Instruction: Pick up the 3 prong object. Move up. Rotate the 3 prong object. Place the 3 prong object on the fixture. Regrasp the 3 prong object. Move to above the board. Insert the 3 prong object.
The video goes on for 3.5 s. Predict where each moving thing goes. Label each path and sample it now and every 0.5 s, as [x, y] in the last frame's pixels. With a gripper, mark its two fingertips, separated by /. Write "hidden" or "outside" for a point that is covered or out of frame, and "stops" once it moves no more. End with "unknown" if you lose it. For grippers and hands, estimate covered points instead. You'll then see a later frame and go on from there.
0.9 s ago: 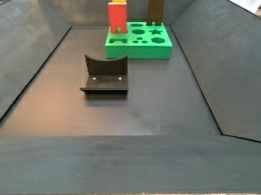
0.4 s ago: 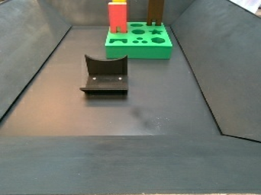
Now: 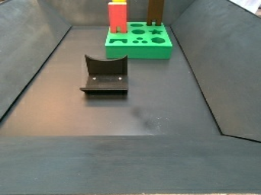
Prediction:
orange three-prong object: hidden hidden [144, 1] [144, 9] [143, 16] [142, 22] [140, 27] [146, 33]
green board with shaped holes: [139, 40] [139, 40] [139, 40] [139, 40] [139, 40] [139, 40] [140, 41] [144, 42]
gripper: outside outside outside [138, 2]/[148, 2] [139, 10]/[148, 11] [140, 16]/[146, 19] [139, 22]/[144, 26] [145, 32]/[150, 36]

